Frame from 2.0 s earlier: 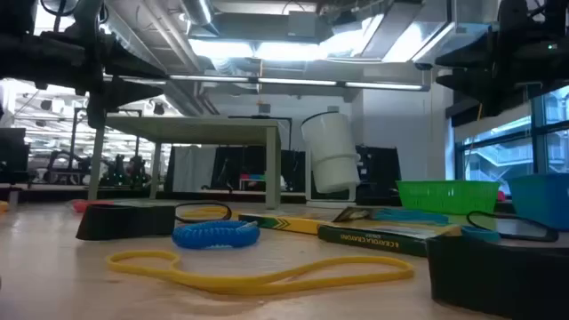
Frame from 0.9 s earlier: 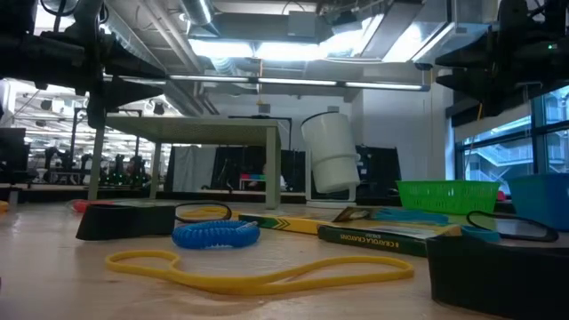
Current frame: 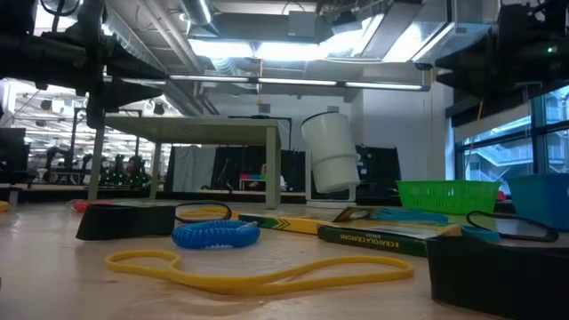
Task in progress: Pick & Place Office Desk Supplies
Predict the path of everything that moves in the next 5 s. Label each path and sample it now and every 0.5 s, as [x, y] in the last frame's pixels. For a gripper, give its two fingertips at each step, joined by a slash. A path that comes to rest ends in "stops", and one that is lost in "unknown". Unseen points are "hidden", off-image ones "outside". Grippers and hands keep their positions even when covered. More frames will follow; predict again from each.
light blue rubber band: [400, 213] [400, 213] [400, 213] [400, 213] [400, 213] [400, 213] [400, 213] [400, 213] [369, 170] [371, 96] [402, 108]
robot's left gripper: [163, 92]/[165, 77] [164, 86]/[165, 74] [157, 92]/[162, 84] [157, 92]/[162, 84] [156, 92]/[162, 84] [153, 93]/[160, 87] [149, 94]/[156, 89] stops
robot's right gripper: [434, 66]/[435, 79] [437, 48]/[436, 63] [424, 41]/[426, 55] [374, 91]/[385, 99] [376, 172]/[381, 173] [385, 215]/[390, 210] [384, 218]/[389, 217] [383, 217]/[384, 217] [348, 164]/[349, 164] [357, 87]/[357, 88] [393, 106]/[393, 106]

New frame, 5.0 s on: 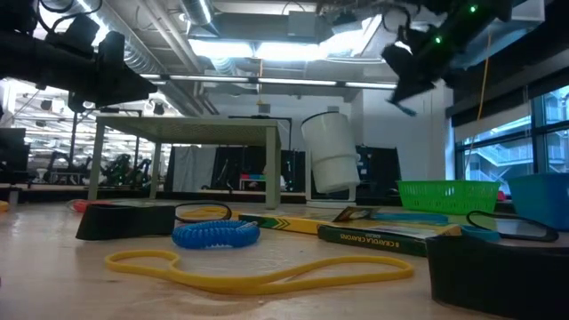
light blue rubber band: [402, 108] [445, 157] [453, 175] [460, 184] [457, 199] [456, 205] stops
light blue rubber band: [397, 217] [397, 217] [397, 217] [397, 217] [397, 217] [397, 217] [396, 217] [394, 216] [391, 216] [328, 171] [295, 75]
robot's right gripper: [393, 106]/[393, 106] [437, 155]/[437, 155] [444, 172]/[445, 172] [436, 172]/[448, 172] [421, 161]/[444, 162] [370, 129]/[382, 143] [376, 198]/[387, 205] [362, 219]/[368, 216] [366, 222]/[368, 221] [315, 167]/[315, 167] [261, 55]/[262, 55]

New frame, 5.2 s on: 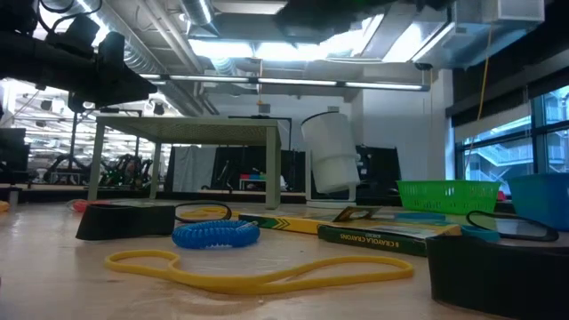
light blue rubber band: [284, 32] [323, 71] [362, 110] [401, 149] [430, 163] [439, 183] [438, 196] [437, 204] stops
robot's right gripper: [273, 21]/[274, 22] [273, 1]/[273, 1] [336, 112]/[337, 111] [394, 146]/[394, 145] [435, 150]/[436, 149] [444, 173]/[447, 172] [425, 173]/[439, 169] [368, 144]/[378, 149] [394, 193]/[394, 191] [399, 226]/[401, 222] [397, 225]/[400, 224]

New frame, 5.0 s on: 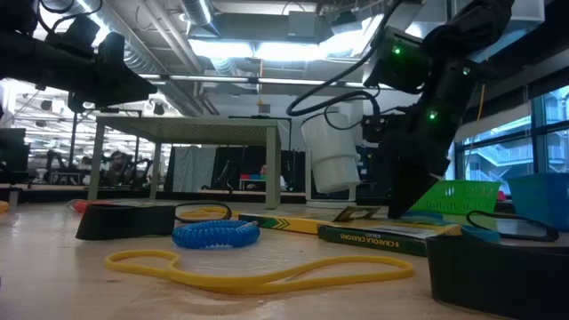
light blue rubber band: [417, 216] [416, 215] [332, 80] hidden [387, 89] [417, 113] [454, 144] [452, 191] [452, 203] stops
robot's right gripper: [397, 225]/[400, 224] [392, 217]/[392, 217] [311, 58]/[311, 58] outside [349, 62]/[349, 62] [437, 119]/[437, 119] [438, 135]/[443, 134] [434, 146]/[454, 139] [408, 171]/[412, 166] [414, 156]/[400, 156] [402, 195]/[384, 192]

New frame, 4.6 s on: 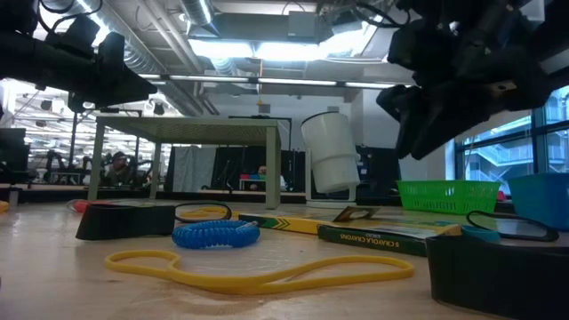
Crayola crayon box: [304, 222] [304, 222] [304, 222] [304, 222] [299, 222] [289, 222] [281, 220] [277, 220] stops
Crayola crayon box: [388, 236] [388, 236] [388, 236] [388, 236] [382, 235] [368, 234] [358, 232] [358, 232] [358, 232] [355, 231] [349, 230]
robot's right gripper: [413, 158]/[398, 157] [391, 196]/[373, 192] [388, 208]/[369, 202] [378, 201]/[360, 194] [382, 212]/[363, 206] [361, 221]/[352, 217] [350, 214]/[349, 214] [353, 213]/[340, 207] [350, 208]/[332, 198] [345, 213]/[327, 198] [334, 220]/[319, 206]

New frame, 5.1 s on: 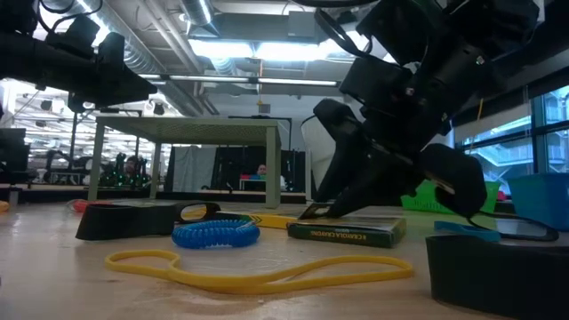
Crayola crayon box: [273, 220] [267, 216] [274, 123] [266, 30] hidden hidden hidden [427, 76] [525, 130] [535, 131] [551, 120]
robot's right gripper: [334, 220]/[321, 209] [328, 213]/[327, 213] [297, 92]/[297, 92] [300, 24]/[300, 24] outside outside outside [428, 23]/[428, 23] [527, 82]/[527, 82] [555, 81]/[555, 81] outside

